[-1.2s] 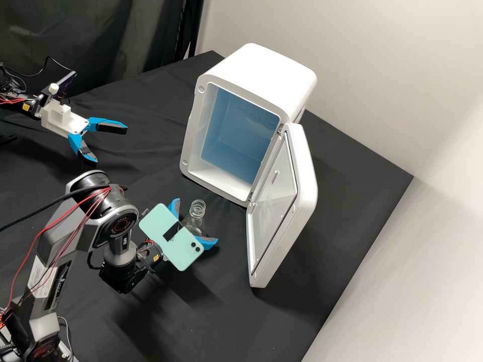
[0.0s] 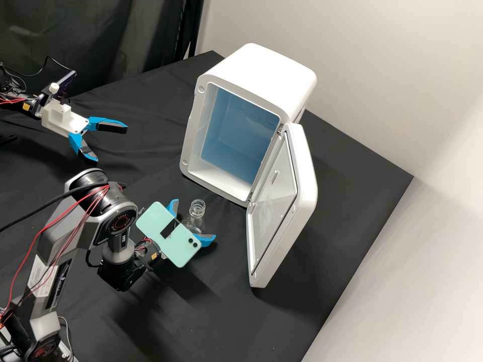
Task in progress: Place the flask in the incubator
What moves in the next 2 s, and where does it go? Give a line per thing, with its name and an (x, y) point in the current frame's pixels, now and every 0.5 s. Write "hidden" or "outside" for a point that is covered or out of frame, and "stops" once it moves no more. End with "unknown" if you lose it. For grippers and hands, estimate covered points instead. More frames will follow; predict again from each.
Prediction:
robot's right gripper: (198, 233) (200, 234) (199, 234) (221, 226) (222, 223)

